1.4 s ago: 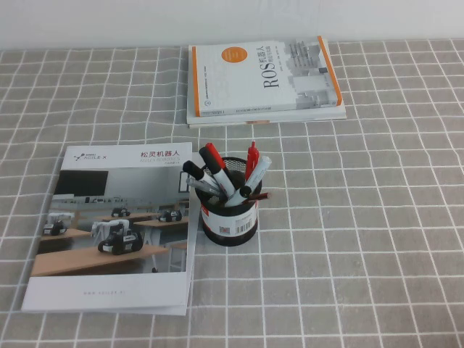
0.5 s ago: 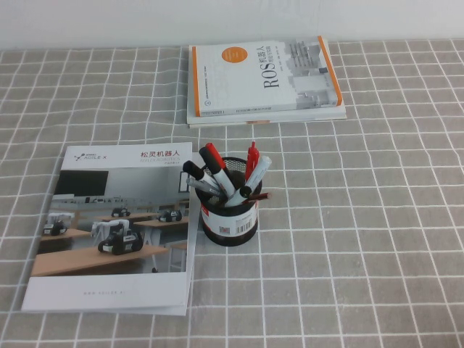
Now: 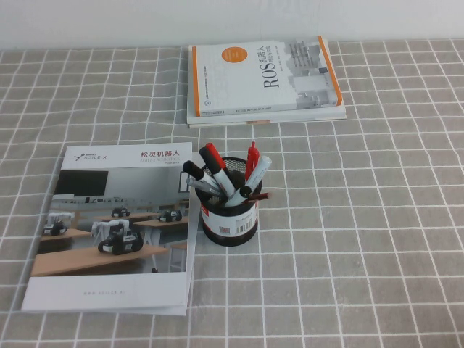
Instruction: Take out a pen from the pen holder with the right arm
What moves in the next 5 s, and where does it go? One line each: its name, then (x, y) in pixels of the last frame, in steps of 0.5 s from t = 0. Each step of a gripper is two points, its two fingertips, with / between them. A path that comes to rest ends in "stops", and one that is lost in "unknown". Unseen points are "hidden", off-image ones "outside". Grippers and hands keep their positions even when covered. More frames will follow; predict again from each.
black robot gripper: outside outside outside outside outside (287, 176)/(290, 167) (251, 205)/(271, 184) (233, 219)/(264, 192) (244, 212)/(276, 189) (255, 206)/(288, 186) (248, 192)/(283, 179)

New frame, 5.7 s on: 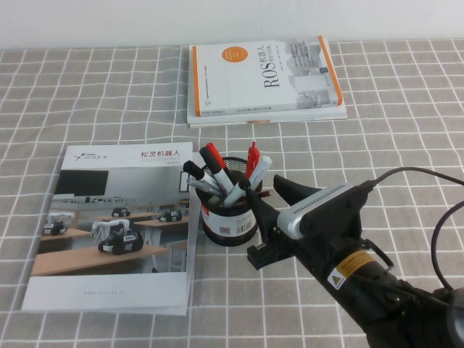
red pencil with eraser: (241, 200) (241, 202) (244, 200) (246, 196) (250, 182) (259, 154) (308, 131) (377, 126) (383, 138) (367, 175) (364, 223)
black robot gripper: (246, 191)/(276, 180) (243, 186)/(270, 175) (248, 184)/(266, 177) (249, 180)/(262, 175) (251, 163)/(265, 159) (264, 135)/(276, 129) (313, 102)/(326, 95) (379, 91)/(394, 86) (386, 104)/(399, 98) (370, 141)/(382, 138) (366, 187)/(377, 188)

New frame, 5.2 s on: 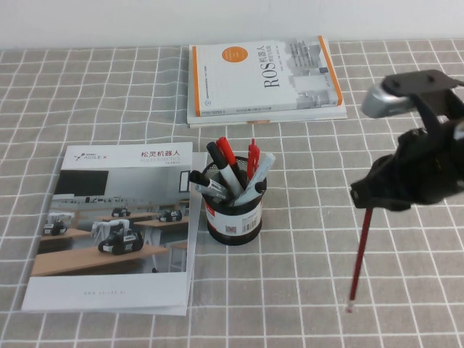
red pencil with eraser: (363, 241) (353, 210) (349, 210) (345, 210) (341, 210) stops
black robot gripper: (365, 206)/(375, 207) (344, 172)/(355, 169) (335, 170)/(346, 166) (326, 167)/(341, 163) (321, 167)/(344, 162) (358, 112)/(378, 106) (451, 132)/(463, 128) outside outside outside outside

